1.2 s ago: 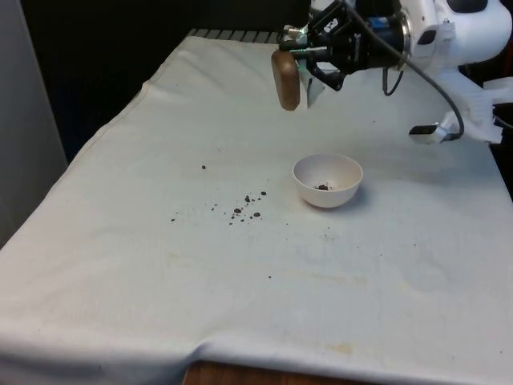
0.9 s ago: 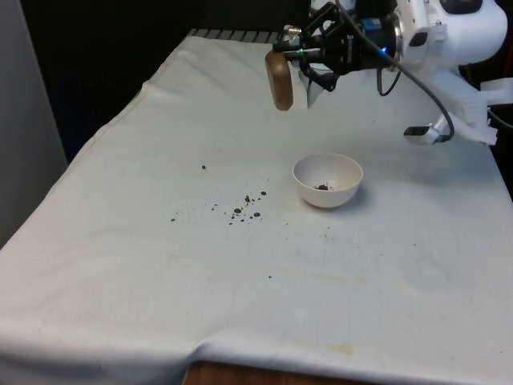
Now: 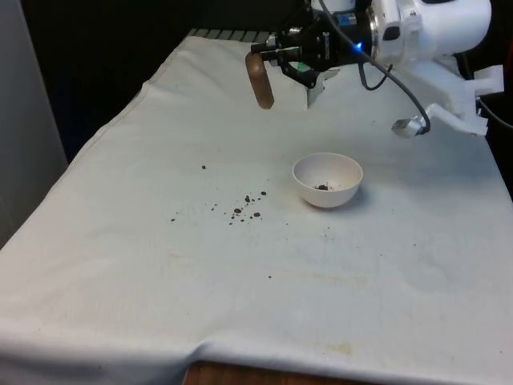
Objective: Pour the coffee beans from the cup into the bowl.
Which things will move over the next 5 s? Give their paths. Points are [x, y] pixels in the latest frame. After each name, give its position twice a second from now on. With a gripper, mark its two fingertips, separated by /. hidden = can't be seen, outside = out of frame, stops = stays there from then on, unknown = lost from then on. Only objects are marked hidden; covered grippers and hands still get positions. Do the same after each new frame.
brown wooden cup: [260, 80] [245, 79] [237, 88] [228, 97] [219, 106] [211, 116] [206, 123] [203, 128] [201, 132] [198, 136] [195, 139]
black robot gripper: [252, 49]/[254, 57] [235, 48]/[239, 57] [224, 59]/[229, 66] [213, 69]/[219, 76] [202, 80]/[208, 87] [193, 92]/[199, 98] [186, 102]/[193, 106] [181, 108]/[189, 113] [178, 114]/[186, 119] [174, 119]/[182, 124] [171, 124]/[179, 128]

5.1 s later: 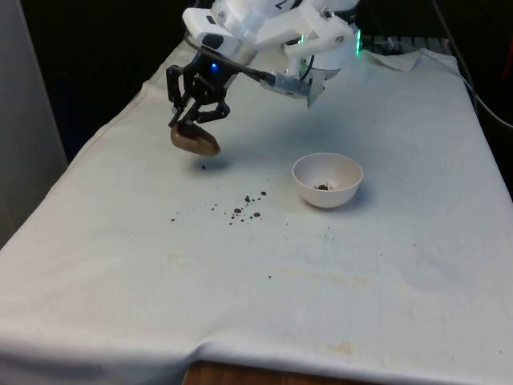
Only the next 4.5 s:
brown wooden cup: [195, 140] [196, 141] [201, 141] [206, 144] [210, 147] [212, 149] [215, 151] [215, 155] stops
black robot gripper: [170, 125]/[179, 128] [170, 128]/[179, 132] [176, 131]/[184, 134] [180, 136]/[188, 139] [184, 140]/[192, 143] [186, 144]/[194, 146] [189, 148]/[197, 150] [182, 147]/[209, 151] [175, 144]/[218, 150] [174, 140]/[220, 147]

